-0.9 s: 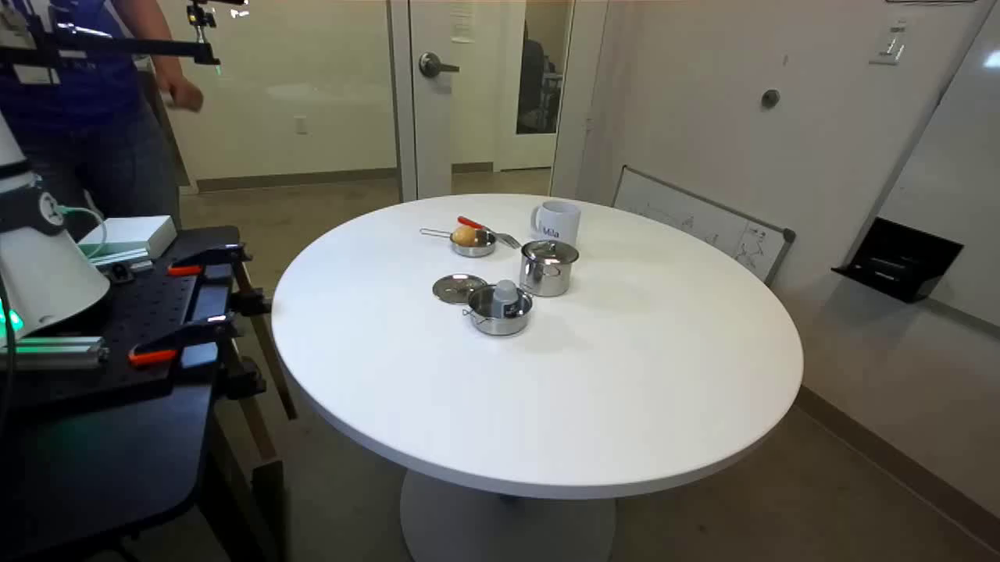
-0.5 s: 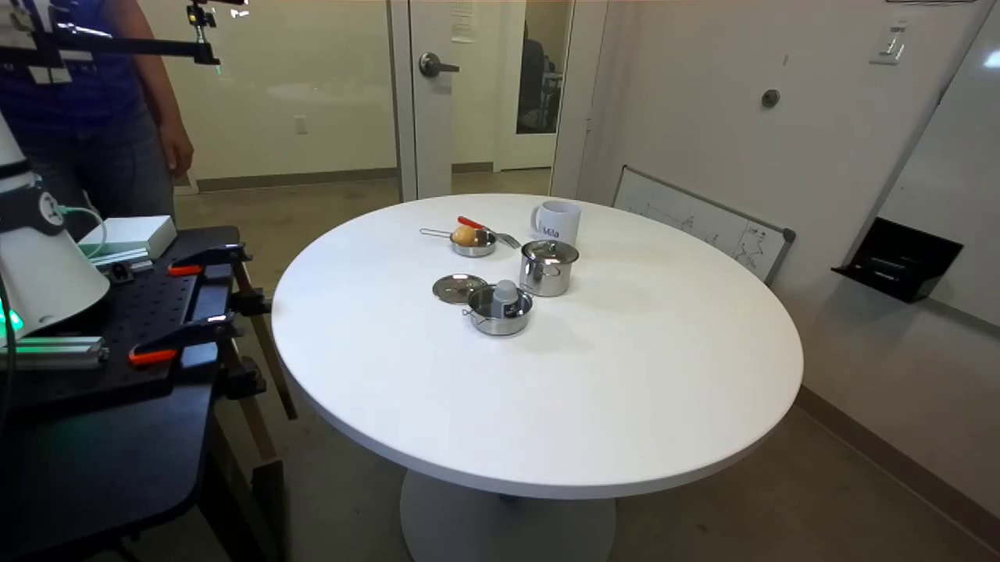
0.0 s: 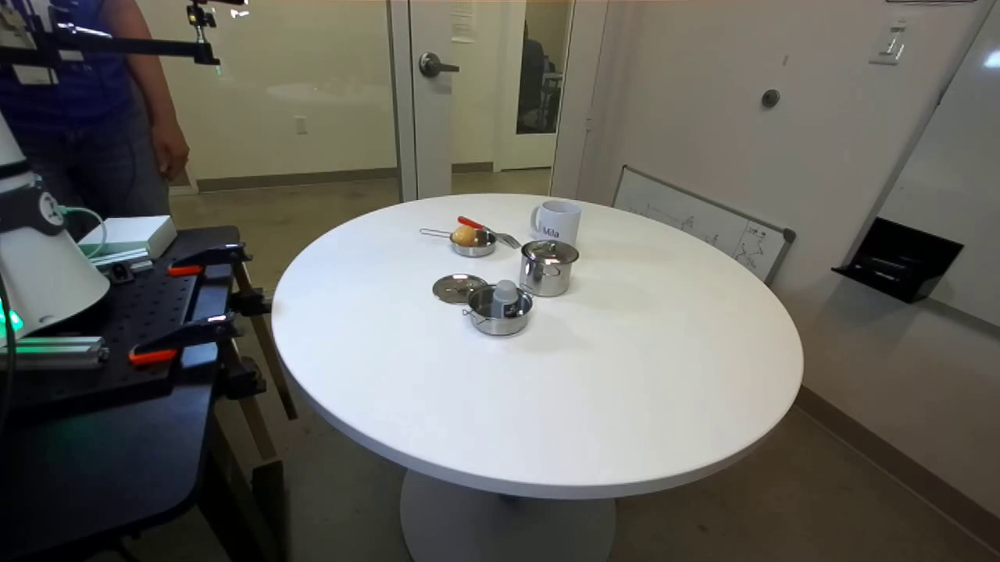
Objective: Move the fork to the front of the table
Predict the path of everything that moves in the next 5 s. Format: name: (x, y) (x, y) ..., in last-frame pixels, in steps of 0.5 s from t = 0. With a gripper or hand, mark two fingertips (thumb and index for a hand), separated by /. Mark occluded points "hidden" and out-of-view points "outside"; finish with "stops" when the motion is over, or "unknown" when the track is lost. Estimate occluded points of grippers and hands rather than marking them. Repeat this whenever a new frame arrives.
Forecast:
hand on the left: outside outside (153, 5)/(162, 17) (149, 13)/(171, 28) (142, 17)/(170, 34) (137, 11)/(155, 29) (131, 5)/(140, 25) (154, 21)/(153, 42) (149, 40)/(151, 64) (132, 49)/(139, 69) (132, 55)/(134, 74)
hand on the right: (162, 172)/(170, 178) (180, 165)/(185, 173) (196, 161)/(199, 168) (203, 158)/(206, 166) (205, 157)/(206, 165) (206, 156)/(206, 165) (206, 155)/(206, 164) (207, 152)/(207, 161) (208, 150)/(208, 157) stops
gripper: outside outside (416, 14)/(370, 25) (452, 82)/(406, 86) (456, 115)/(413, 115) (456, 122)/(414, 122) (465, 168)/(427, 170) (480, 187)/(446, 191) (482, 200)/(451, 204) (484, 208)/(455, 213) (481, 219)/(455, 222)

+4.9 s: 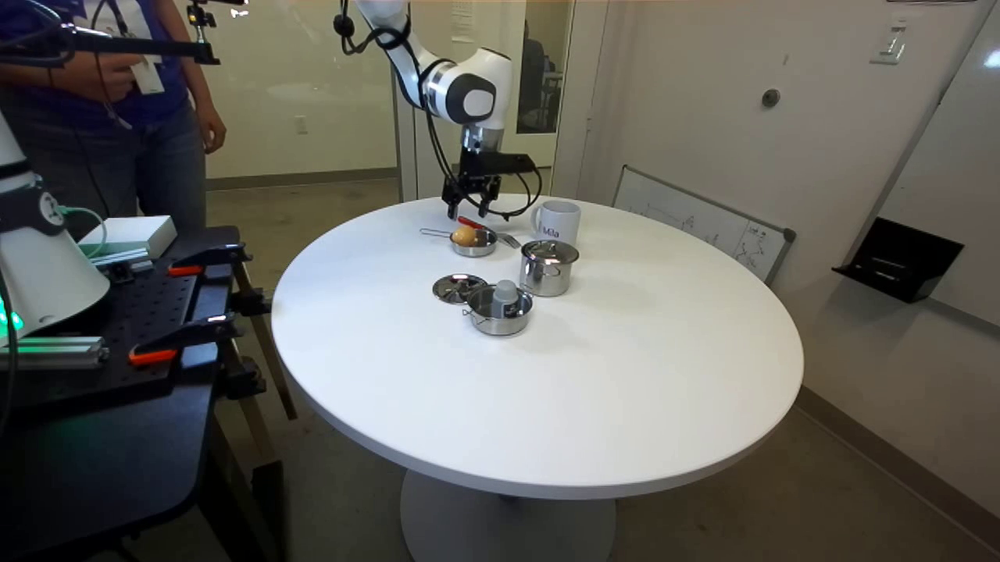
fork with red handle: (489, 233) (491, 231) (496, 226) (506, 209) (497, 187) (446, 171) (386, 190) (340, 208) (346, 219) (351, 232) (350, 246)
hand on the left: (133, 55)/(136, 73) (124, 54)/(123, 72) (106, 40)/(111, 57) (90, 27)/(99, 44) (62, 19)/(72, 37) (51, 19)/(60, 37) outside outside outside outside outside
gripper: (482, 217)/(454, 220) (473, 226)/(461, 227) (472, 225)/(466, 226) (488, 204)/(481, 205) (488, 183)/(481, 183) (459, 172)/(450, 171) (411, 192)/(402, 191) (380, 207)/(374, 205) (388, 217)/(383, 215) (396, 224)/(392, 221) (389, 242)/(386, 238)

